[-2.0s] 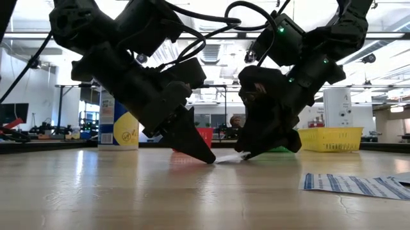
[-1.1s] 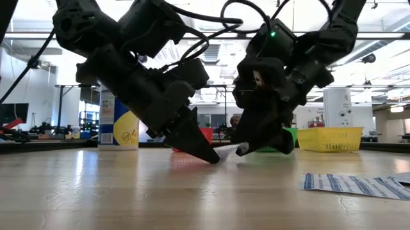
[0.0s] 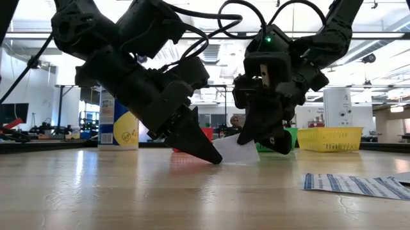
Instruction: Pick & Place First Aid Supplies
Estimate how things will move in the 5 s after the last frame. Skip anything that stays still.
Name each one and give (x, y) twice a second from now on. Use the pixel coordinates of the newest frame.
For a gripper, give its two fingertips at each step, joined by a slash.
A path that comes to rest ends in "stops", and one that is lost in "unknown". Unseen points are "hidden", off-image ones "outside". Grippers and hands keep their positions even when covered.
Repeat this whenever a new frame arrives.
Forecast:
white square gauze packet: (235, 149) (236, 151) (248, 144) (261, 118) (246, 83) (234, 71) (229, 66) (229, 71) (214, 90) (194, 111) (191, 117)
robot's left gripper: (213, 162)/(214, 162) (214, 140)/(215, 140) (199, 109)/(199, 108) (201, 89)/(202, 88) (210, 83)/(213, 75) (217, 73)/(218, 61) (221, 60)/(221, 56) (221, 59)/(221, 59) (211, 81)/(211, 81) (187, 105)/(187, 105) (188, 115)/(188, 115)
robot's right gripper: (240, 144)/(240, 144) (246, 150)/(246, 150) (254, 140)/(254, 140) (273, 116)/(273, 116) (257, 82)/(257, 82) (243, 70)/(243, 70) (240, 67)/(240, 67) (240, 65)/(240, 68) (259, 64)/(259, 70) (267, 80)/(267, 84) (267, 82)/(267, 85)

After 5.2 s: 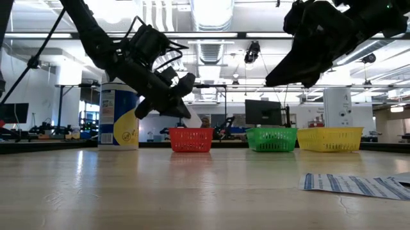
small blue-printed wipe packet: hidden hidden hidden hidden hidden (322, 164) (302, 160) (283, 160) (274, 159) (269, 159) (268, 159)
small white wipe packet: (407, 178) (407, 178) (407, 178) (407, 178) (407, 178) (346, 170) (313, 164) (300, 164) (295, 164) (291, 164) (291, 164)
robot's left gripper: (187, 115)/(187, 115) (184, 115)/(188, 113) (211, 89)/(214, 85) (220, 68)/(221, 61) (218, 85)/(219, 78) (218, 129)/(220, 126) (239, 139)/(243, 137) (256, 136)/(260, 134) (248, 147)/(253, 146) (243, 154)/(247, 154) (250, 145)/(254, 144)
robot's right gripper: (267, 82)/(267, 85) (286, 73)/(283, 77) (386, 54)/(378, 61) outside outside (342, 169)/(342, 169) (296, 157)/(296, 157) (289, 160)/(289, 160) (259, 167)/(259, 167) (262, 147)/(262, 147) (276, 126)/(276, 126)

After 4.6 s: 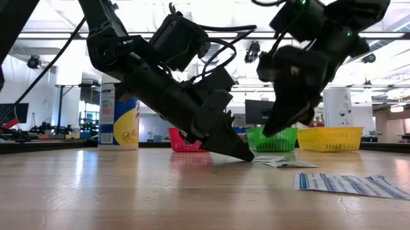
small blue-printed wipe packet: (269, 159) (268, 159) (269, 159) (269, 159) (269, 159) (269, 159) (269, 159) (271, 158) (268, 151) (268, 148) (273, 146)
robot's left gripper: (243, 154)/(248, 153) (249, 147)/(253, 147) (247, 161)/(252, 161) (246, 164)/(250, 164) (245, 165)/(250, 165) (245, 165)/(250, 165) (245, 165)/(250, 165) (244, 167)/(249, 165) (245, 170)/(249, 168) (248, 167)/(252, 165) (249, 165)/(253, 163)
robot's right gripper: (264, 139)/(264, 139) (276, 132)/(276, 132) (273, 144)/(273, 144) (266, 136)/(266, 136) (276, 116)/(277, 118) (291, 146)/(293, 148) (278, 148)/(282, 152) (278, 160)/(282, 164) (271, 143)/(274, 149) (264, 137)/(266, 143) (279, 150)/(279, 150)

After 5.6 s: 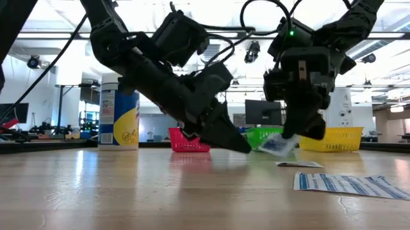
small blue-printed wipe packet: (279, 144) (260, 92) (266, 109) (270, 124) hidden hidden hidden hidden hidden hidden hidden
small white wipe packet: (299, 164) (299, 164) (299, 164) (299, 164) (299, 164) (299, 164) (299, 164) (298, 164) (287, 162) (275, 160) (272, 159)
robot's left gripper: (243, 148)/(246, 146) (244, 140)/(248, 138) (261, 130)/(265, 127) (271, 138)/(275, 136) (273, 138)/(277, 136) (276, 138)/(278, 136) (276, 136)/(279, 135) (280, 155)/(284, 155) (260, 158)/(266, 158) (258, 142)/(265, 141) (256, 147)/(263, 147)
robot's right gripper: (288, 142)/(288, 142) (265, 91)/(265, 91) (269, 104)/(269, 104) (271, 126)/(271, 126) (266, 114)/(270, 116) (287, 107)/(289, 110) (307, 99)/(308, 103) (312, 88)/(312, 94) (311, 135)/(312, 139) (292, 141)/(295, 145) (279, 138)/(284, 143)

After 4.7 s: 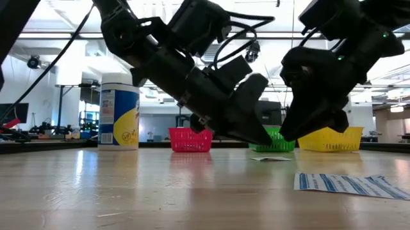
small white wipe packet: (271, 159) (273, 159) (275, 159) (275, 159) (275, 160) (277, 155) (279, 150) (280, 150) (282, 154) (279, 137) (272, 104)
robot's left gripper: (258, 138)/(265, 137) (251, 150)/(258, 151) (258, 146)/(265, 146) (260, 146)/(267, 147) (258, 154)/(265, 155) (257, 155)/(264, 156) (257, 156)/(263, 157) (257, 156)/(264, 157) (257, 155)/(264, 157) (256, 140)/(262, 141) (266, 131)/(272, 131)
robot's right gripper: (283, 137)/(287, 141) (278, 138)/(283, 143) (277, 138)/(282, 142) (278, 140)/(283, 144) (276, 140)/(281, 145) (272, 160)/(277, 165) (280, 148)/(284, 155) (265, 141)/(268, 150) (278, 158)/(279, 160) (283, 152)/(283, 152) (272, 104)/(272, 104)

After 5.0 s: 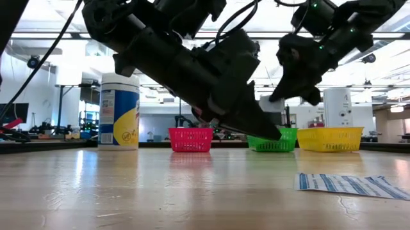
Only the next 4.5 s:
blue-striped bandage wrapper: (351, 185) (351, 185) (349, 186) (332, 180) (297, 165) (274, 160) stops
robot's left gripper: (266, 131)/(272, 131) (290, 132)/(295, 128) (316, 154)/(323, 146) (304, 173)/(312, 170) (272, 163)/(280, 165) (257, 152)/(265, 153) (260, 132)/(266, 133) (254, 150)/(260, 151) (251, 154)/(257, 155) (251, 154)/(256, 156)
robot's right gripper: (272, 104)/(272, 104) (274, 108)/(274, 108) (272, 118)/(272, 118) (264, 106)/(268, 110) (282, 90)/(283, 96) (308, 102)/(308, 106) (300, 115)/(301, 120) (289, 140)/(292, 145) (279, 157)/(283, 160) (287, 156)/(290, 160)

